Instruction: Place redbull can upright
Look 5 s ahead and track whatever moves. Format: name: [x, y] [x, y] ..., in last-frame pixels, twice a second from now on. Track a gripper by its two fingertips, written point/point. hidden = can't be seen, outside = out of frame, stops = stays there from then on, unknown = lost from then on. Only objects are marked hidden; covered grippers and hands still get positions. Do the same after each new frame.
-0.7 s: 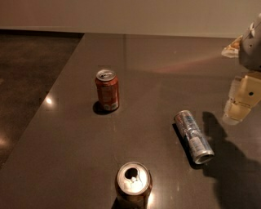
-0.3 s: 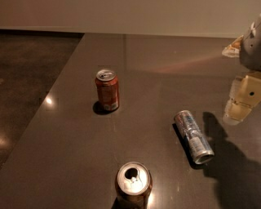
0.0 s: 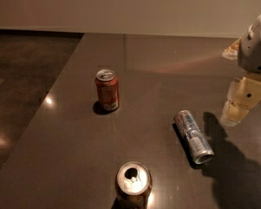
silver and blue Red Bull can: [194, 137] [194, 137] [194, 137] [194, 137] [194, 137] [194, 137] [194, 134] [193, 130] [191, 123] [187, 113] [179, 104]
robot gripper: [227, 123]/[224, 55] [201, 130]/[216, 73] [183, 134]/[209, 85] [171, 137]/[202, 93] [164, 139]/[199, 101] [167, 139]/[198, 111] [171, 136]/[194, 115] [175, 131]/[188, 118] [175, 124]/[184, 113] [171, 114]/[180, 103] [166, 102]/[174, 90]

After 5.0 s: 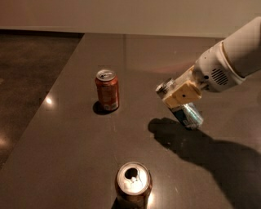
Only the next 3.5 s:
silver and blue Red Bull can: [179, 104] [178, 104] [176, 104] [174, 103] [173, 103] [171, 102] [169, 101] [168, 100]

